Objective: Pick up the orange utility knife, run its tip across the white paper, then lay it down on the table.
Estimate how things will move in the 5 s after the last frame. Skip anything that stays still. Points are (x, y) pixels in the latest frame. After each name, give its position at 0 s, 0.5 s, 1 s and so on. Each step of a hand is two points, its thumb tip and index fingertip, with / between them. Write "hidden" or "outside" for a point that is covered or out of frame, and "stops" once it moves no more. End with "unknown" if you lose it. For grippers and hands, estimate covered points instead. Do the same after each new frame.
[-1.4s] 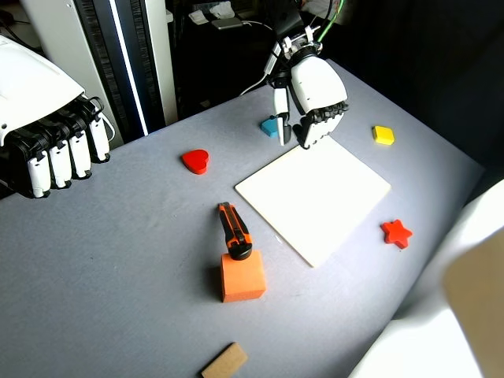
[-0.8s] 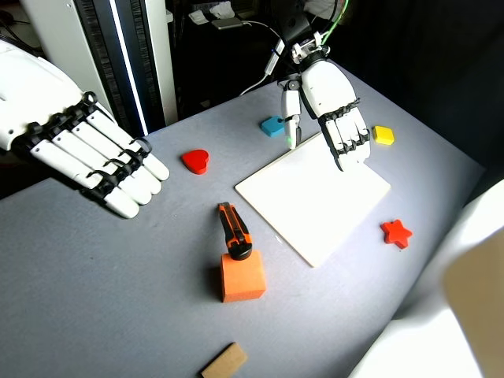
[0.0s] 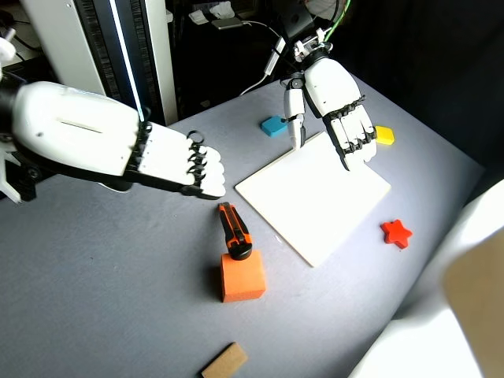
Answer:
orange and black utility knife: (235, 232) (235, 232) (235, 232) (235, 232) (235, 232) (237, 230) hidden hidden hidden (255, 198) (289, 183)
orange cube: (243, 276) (243, 276) (243, 276) (243, 276) (243, 276) (241, 275) (231, 276) (221, 279) stops
left robot hand: (126, 187)/(218, 158) (169, 217)/(250, 189) (199, 234)/(271, 208) (212, 241)/(280, 218) (219, 249)/(283, 228) (222, 252)/(282, 231) (227, 247)/(267, 227) (230, 243)/(252, 224) (231, 244)/(254, 224) (262, 227)/(289, 208) (310, 214)/(334, 190)
right robot hand: (297, 149)/(350, 170) (297, 150)/(349, 173) (298, 152)/(348, 175) (298, 153)/(348, 177) (298, 153)/(347, 177) (295, 154)/(343, 178) (294, 153)/(342, 178) (296, 154)/(345, 179) (309, 158)/(359, 182) (332, 165)/(383, 187) (337, 164)/(389, 187)

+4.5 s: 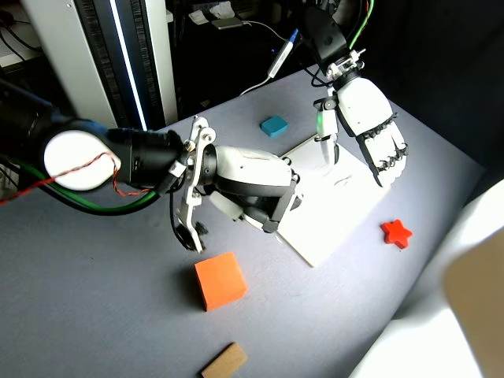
orange and black utility knife: (255, 198) (289, 183) (295, 187) (294, 186) (276, 187) (257, 183) (243, 190) (229, 197) (216, 204) (227, 221) (233, 232)
orange cube: (220, 281) (220, 281) (220, 281) (220, 281) (220, 281) (216, 279) (217, 279) (218, 279) (219, 279) (233, 283) (238, 287)
left robot hand: (262, 227)/(289, 208) (310, 214)/(334, 190) (324, 216)/(332, 187) (323, 214)/(328, 186) (304, 217)/(307, 189) (286, 212)/(288, 184) (263, 223)/(273, 197) (240, 235)/(257, 209) (217, 246)/(242, 222) (219, 245)/(254, 223) (203, 235)/(242, 220)
right robot hand: (332, 165)/(383, 187) (337, 164)/(389, 187) (339, 166)/(391, 188) (339, 167)/(391, 188) (339, 167)/(391, 189) (339, 167)/(391, 189) (339, 167)/(391, 189) (339, 167)/(391, 189) (339, 167)/(391, 189) (337, 166)/(388, 189) (327, 166)/(371, 187)

